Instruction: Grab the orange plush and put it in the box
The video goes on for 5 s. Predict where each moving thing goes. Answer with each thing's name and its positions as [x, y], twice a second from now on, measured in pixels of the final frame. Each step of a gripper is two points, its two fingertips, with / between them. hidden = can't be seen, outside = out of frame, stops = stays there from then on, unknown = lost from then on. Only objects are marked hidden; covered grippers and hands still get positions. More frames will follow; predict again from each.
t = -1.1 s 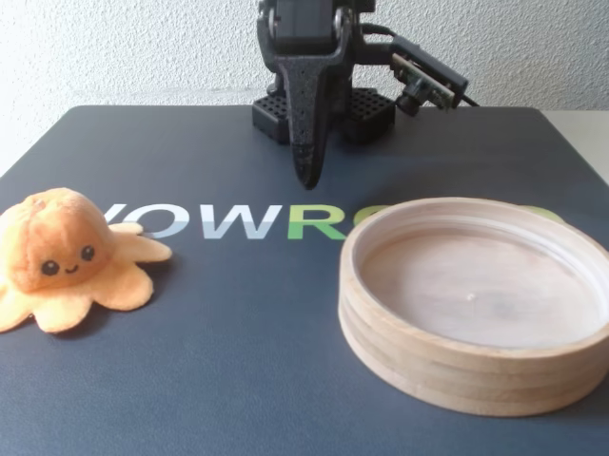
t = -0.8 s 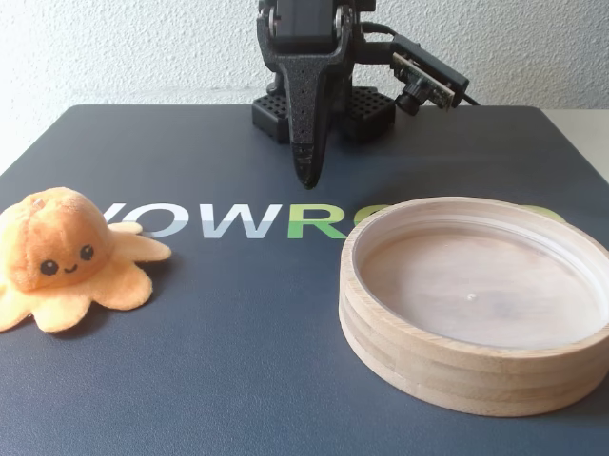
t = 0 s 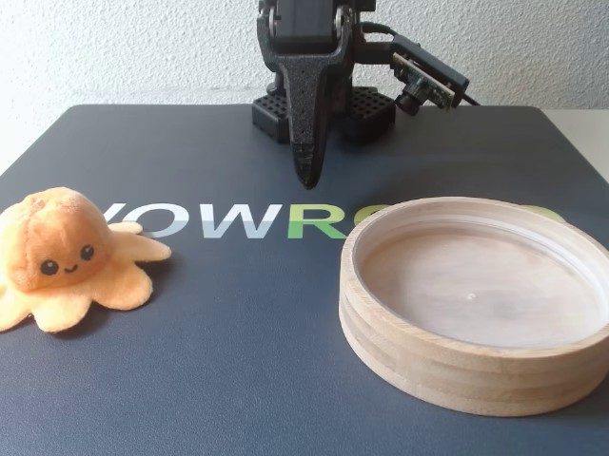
orange octopus plush: [69, 260] [69, 260] [69, 260] [69, 260] [69, 260] [69, 260] [69, 260] [69, 260] [69, 260] [21, 269] [21, 269]
black robot gripper: [308, 188]/[312, 183] [308, 188]/[312, 183] [308, 188]/[312, 183] [309, 188]/[313, 183] [309, 188]/[313, 183] [308, 169]/[315, 167] [308, 138]/[319, 142] [195, 139]/[208, 143] [83, 184]/[98, 188] [5, 194]/[103, 198] [0, 229]/[74, 235]

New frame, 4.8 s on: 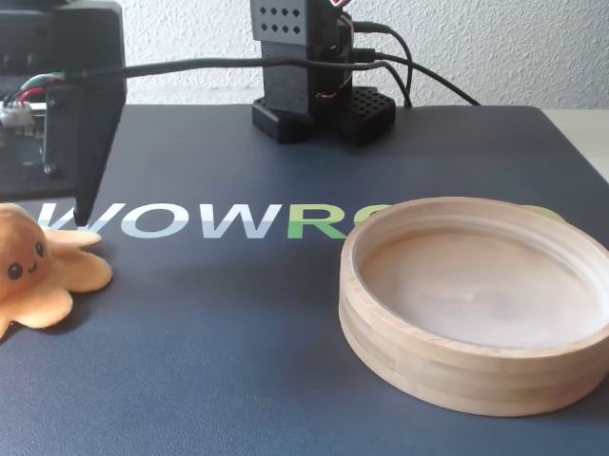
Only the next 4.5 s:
orange octopus plush: [21, 269] [21, 269] [57, 276] [257, 65] [489, 78] [572, 114] [529, 148] [487, 243] [470, 281] [470, 281]
black robot gripper: [0, 219]/[81, 225] [0, 245]/[64, 249] [38, 239]/[98, 237] [225, 49]/[255, 46] [451, 65]/[472, 59] [559, 116]/[575, 106] [492, 129]/[528, 121] [387, 107]/[488, 108] [290, 90]/[367, 95] [252, 82]/[278, 87]

